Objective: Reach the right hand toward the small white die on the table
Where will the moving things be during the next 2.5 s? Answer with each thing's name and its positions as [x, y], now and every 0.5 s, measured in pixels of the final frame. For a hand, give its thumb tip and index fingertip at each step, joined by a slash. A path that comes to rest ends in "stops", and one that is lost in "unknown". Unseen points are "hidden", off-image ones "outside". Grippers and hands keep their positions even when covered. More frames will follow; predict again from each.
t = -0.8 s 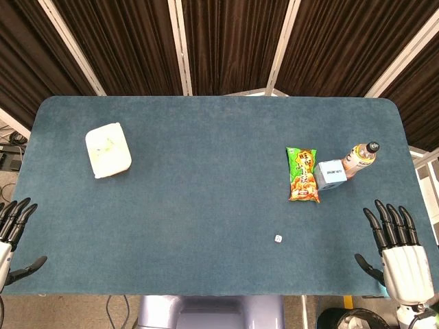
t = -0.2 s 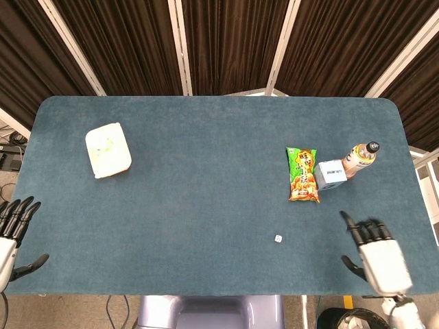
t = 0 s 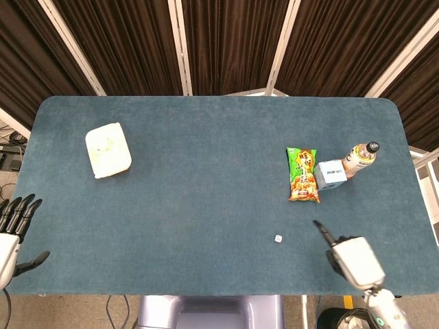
right robot hand: [328, 252]/[315, 221] [306, 260]/[286, 237] [302, 261]/[281, 238] [298, 264]/[278, 241] [295, 268]/[274, 248] [293, 270]/[270, 249]

